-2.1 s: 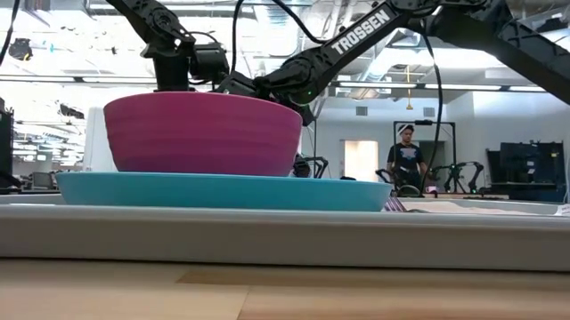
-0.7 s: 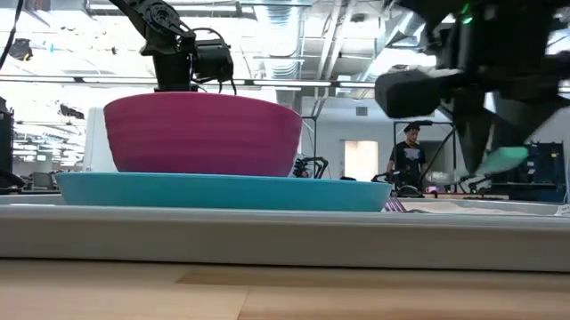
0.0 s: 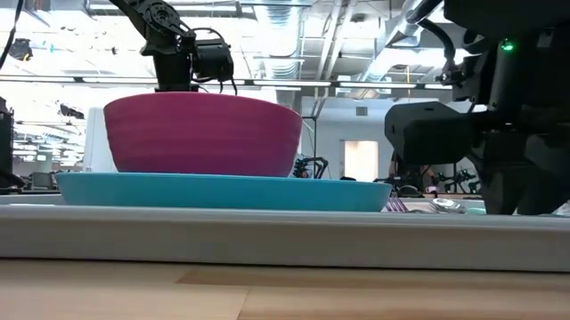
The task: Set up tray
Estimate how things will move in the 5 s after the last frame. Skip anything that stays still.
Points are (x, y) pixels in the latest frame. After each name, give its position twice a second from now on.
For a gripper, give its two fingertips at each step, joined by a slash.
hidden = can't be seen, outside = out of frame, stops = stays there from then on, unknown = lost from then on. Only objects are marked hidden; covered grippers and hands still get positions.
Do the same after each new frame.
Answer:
robot's left gripper: (187, 163)/(192, 165) (187, 163)/(192, 165) (164, 163)/(168, 166) (108, 119)/(112, 125) (121, 148)/(126, 151) (166, 150)/(170, 151) (167, 149)/(172, 150) (163, 172)/(172, 172) (181, 204)/(189, 205) (174, 215)/(182, 216) (191, 188)/(192, 188)
robot's right gripper: (514, 233)/(534, 233) (488, 213)/(535, 207) (397, 122)/(432, 120) (357, 73)/(376, 71) (407, 95)/(427, 96) (404, 97)/(423, 97) (400, 102)/(418, 100) stops

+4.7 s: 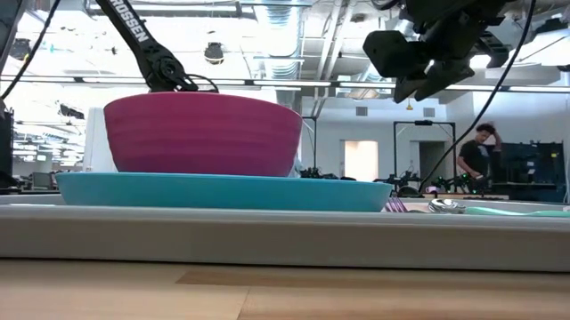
knife with green-and-white patterned handle: hidden hidden (255, 57) (280, 91) (300, 92) (314, 75) (317, 68) (317, 68) (317, 67) (316, 69) (313, 71)
robot's left gripper: (179, 209)/(181, 210) (205, 162)/(206, 162) (254, 70)/(254, 70) (289, 98)/(290, 98) (309, 94)/(310, 94) (322, 71)/(323, 71) (321, 65)/(322, 65) (313, 74)/(314, 74) (319, 65)/(320, 64) (309, 75)/(309, 74) (320, 68)/(321, 68)
robot's right gripper: (397, 102)/(415, 101) (396, 101)/(414, 100) (371, 58)/(388, 63) (344, 17)/(361, 30) (337, 20)/(354, 34) outside/(368, 4) outside/(344, 15) outside/(349, 14) outside/(335, 9) outside/(340, 6) (310, 20)/(324, 31)

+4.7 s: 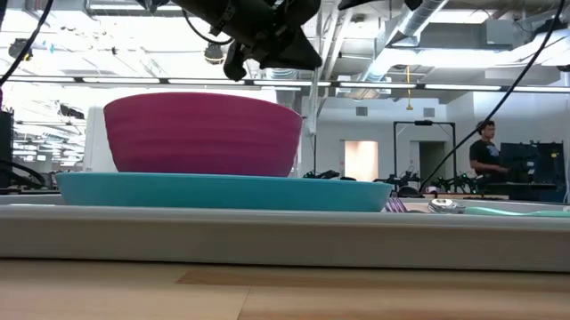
knife with green-and-white patterned handle: (315, 70) (312, 72) (308, 73) (306, 74) (314, 76) (367, 84) (466, 89) (509, 130) (489, 160) (481, 175) (489, 187)
robot's left gripper: (318, 72)/(318, 72) (314, 72)/(315, 71) (309, 72)/(310, 71) (310, 70)/(311, 70) (309, 71)/(312, 70) (303, 80)/(308, 79) (241, 43)/(245, 43) outside outside (183, 1)/outside (186, 16)/(189, 15)
robot's right gripper: outside/(338, 9) (307, 28)/(320, 37) (311, 24)/(313, 26) (308, 19)/(310, 20) (310, 23)/(310, 23) (321, 28)/(321, 28) (423, 23)/(423, 23) (431, 67)/(431, 67) (416, 103)/(416, 103) (401, 125)/(401, 125) (402, 155)/(402, 155)

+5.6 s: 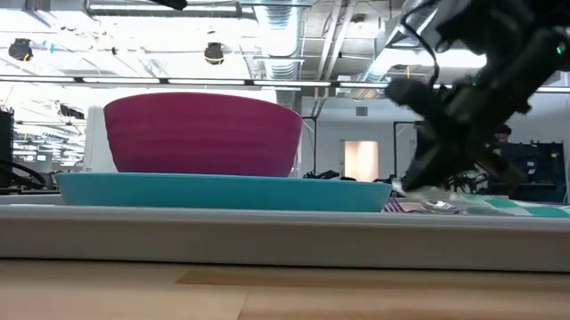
robot's left gripper: (186, 16)/(189, 15) (186, 18)/(188, 17) (185, 19)/(187, 18) (168, 39)/(170, 39) (164, 43)/(166, 43) (163, 45)/(165, 45) (163, 45)/(164, 45) (161, 43)/(163, 43) (147, 56)/(149, 54) (174, 63)/(174, 60) (157, 66)/(157, 63)
robot's right gripper: (402, 185)/(402, 185) (402, 204)/(402, 204) (396, 190)/(405, 195) (388, 90)/(394, 98) (400, 172)/(401, 173) (423, 195)/(423, 195) (438, 211)/(438, 211) (414, 99)/(414, 99) (443, 81)/(443, 81) (430, 76)/(430, 76) (441, 93)/(441, 93)

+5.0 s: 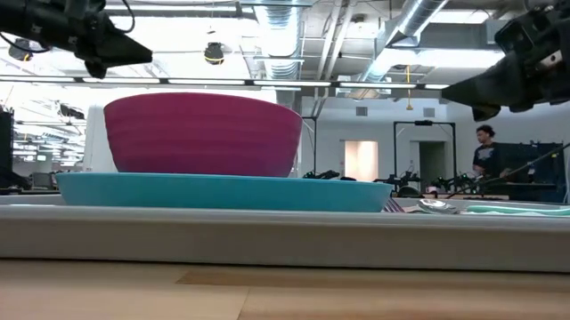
robot's left gripper: (157, 66)/(157, 63) (156, 67)/(156, 64) (163, 92)/(162, 89) (162, 110)/(162, 107) stops
robot's right gripper: (441, 93)/(441, 93) (452, 82)/(452, 82) stops

